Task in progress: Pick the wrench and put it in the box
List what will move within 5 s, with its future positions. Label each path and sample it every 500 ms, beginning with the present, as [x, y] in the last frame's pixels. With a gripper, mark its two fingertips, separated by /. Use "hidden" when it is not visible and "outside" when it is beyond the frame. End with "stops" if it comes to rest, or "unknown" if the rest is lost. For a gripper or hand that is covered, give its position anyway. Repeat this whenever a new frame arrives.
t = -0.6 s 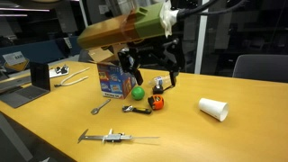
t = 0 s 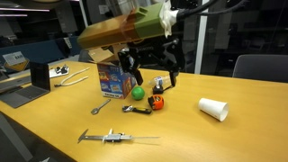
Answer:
gripper: [173, 83]/[143, 83] [163, 83]/[139, 79] [150, 84]/[136, 78] [144, 91]/[140, 83] [133, 97]/[137, 89] [126, 103]/[134, 97] [129, 106]/[135, 99] [132, 111]/[136, 103] [136, 114]/[140, 106] [139, 112]/[141, 107] [140, 112]/[141, 109]

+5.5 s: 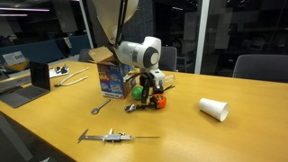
adjustable wrench with black and yellow handle: [140, 107] [145, 89] [151, 64] [145, 38] [132, 31] [122, 38] [117, 46] hidden hidden hidden hidden
gripper: [143, 108]/[144, 105] [149, 92]/[149, 89] [158, 63]/[157, 61] [151, 34]/[150, 33] [137, 27]/[135, 26] [126, 36]/[124, 35] [121, 47]/[119, 45] [122, 45]/[118, 42] [135, 23]/[127, 25] outside/[136, 3] outside/[139, 5]

